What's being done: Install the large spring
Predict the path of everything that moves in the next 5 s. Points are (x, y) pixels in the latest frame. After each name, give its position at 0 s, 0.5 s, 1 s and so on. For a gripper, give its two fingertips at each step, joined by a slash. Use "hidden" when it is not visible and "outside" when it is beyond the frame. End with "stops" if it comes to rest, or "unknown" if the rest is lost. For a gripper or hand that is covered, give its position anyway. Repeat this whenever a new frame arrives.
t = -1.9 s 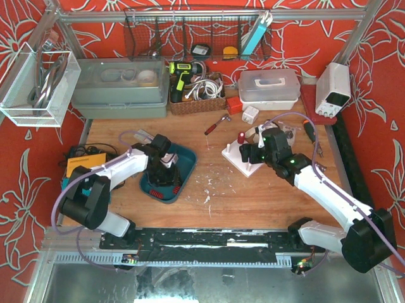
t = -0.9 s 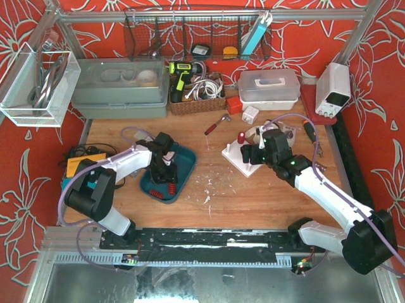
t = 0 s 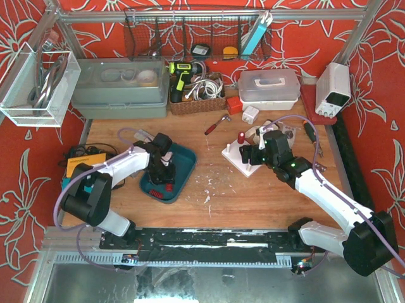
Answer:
red coil spring: (169, 186) (188, 170) (202, 169) (206, 183) hidden hidden hidden (228, 167) hidden (251, 161) (251, 162)
robot's left gripper: (167, 183)/(174, 182) (180, 151)/(187, 151) (203, 167)/(208, 171) (208, 179)/(212, 186) (210, 181)/(214, 188) (209, 183)/(213, 190) (207, 184)/(210, 190) (204, 172)/(215, 189) (201, 166)/(216, 186) (198, 162)/(216, 178) (195, 161)/(214, 176)
robot's right gripper: (240, 148)/(262, 147) (239, 151)/(259, 149) (231, 164)/(247, 160) (213, 183)/(226, 175) (203, 183)/(218, 175) (203, 187)/(216, 181) (202, 188)/(209, 185) (214, 173)/(222, 171) (250, 154)/(258, 154) (251, 157)/(259, 157) (249, 158)/(256, 158)

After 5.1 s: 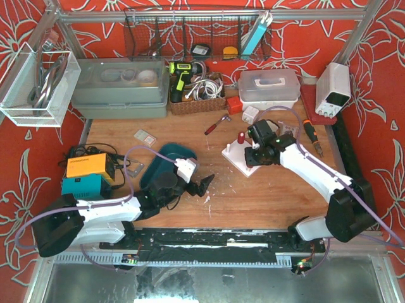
red coil spring: hidden hidden (156, 194) (156, 194) (156, 194) (156, 194) (156, 194) (156, 194) (157, 194) (163, 194) (164, 194)
robot's left gripper: (195, 161)/(213, 176) (194, 160)/(213, 175) (179, 159)/(201, 164) (166, 165)/(183, 162) (166, 171)/(180, 168) (163, 165)/(175, 160) (163, 177)/(174, 174) (181, 173)/(193, 171) (188, 173)/(193, 172) (190, 167)/(193, 167) (189, 165)/(193, 165)
robot's right gripper: (248, 159)/(256, 158) (245, 163)/(256, 162) (245, 155)/(266, 153) (244, 154)/(266, 151) (245, 160)/(267, 156) (252, 162)/(275, 160) (251, 165)/(274, 162) (257, 163)/(281, 160) (261, 163)/(285, 159) (263, 164)/(288, 160) (264, 164)/(289, 159)

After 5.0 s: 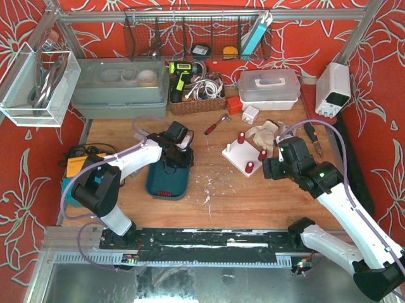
red coil spring: (165, 194) (157, 190) (157, 192) (157, 192) (157, 192) (157, 192) (157, 192) (157, 191) (161, 188) (170, 178) hidden
robot's left gripper: (189, 165)/(193, 165) (191, 171)/(193, 172) (184, 160)/(197, 163) (173, 176)/(183, 167) (163, 184)/(172, 173) (155, 192)/(164, 182) (155, 190)/(164, 181) (154, 191)/(163, 181) (161, 189)/(170, 179) (166, 184)/(174, 175) (169, 182)/(173, 177)

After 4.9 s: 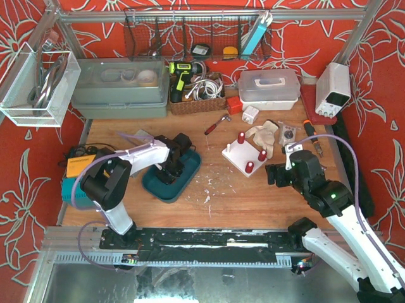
red coil spring: hidden hidden (193, 151) (205, 154) (211, 153) (211, 153) (220, 147) (228, 140) (229, 139) (228, 141) (228, 146)
robot's left gripper: (169, 182)/(174, 178) (172, 161)/(178, 157) (192, 152)/(198, 156) (204, 153)/(208, 159) (209, 154)/(213, 160) (209, 153)/(214, 159) (199, 145)/(214, 159) (181, 144)/(203, 154) (171, 143)/(194, 151) stops
robot's right gripper: (267, 166)/(292, 163) (257, 156)/(281, 153) (228, 139)/(243, 138) (205, 146)/(218, 146) (203, 153)/(215, 151) (207, 155)/(214, 154) (214, 148)/(221, 147) (229, 138)/(236, 136) (226, 140)/(233, 138) (226, 141)/(233, 139) (226, 146)/(232, 144)

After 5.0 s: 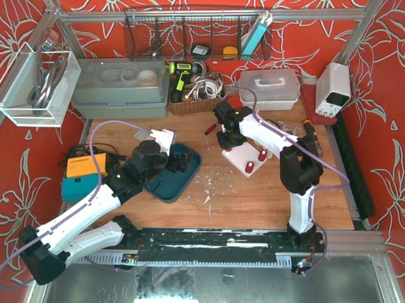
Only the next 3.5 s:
robot's left gripper: (169, 142)/(192, 150) (165, 143)/(189, 149) (150, 143)/(176, 148) (128, 154)/(153, 154) (129, 151)/(153, 151) (135, 147)/(158, 149) stops
robot's right gripper: (226, 146)/(232, 144) (230, 139)/(245, 134) (262, 139)/(288, 131) (286, 145)/(311, 146) (285, 142)/(310, 144) (280, 144)/(303, 145) stops

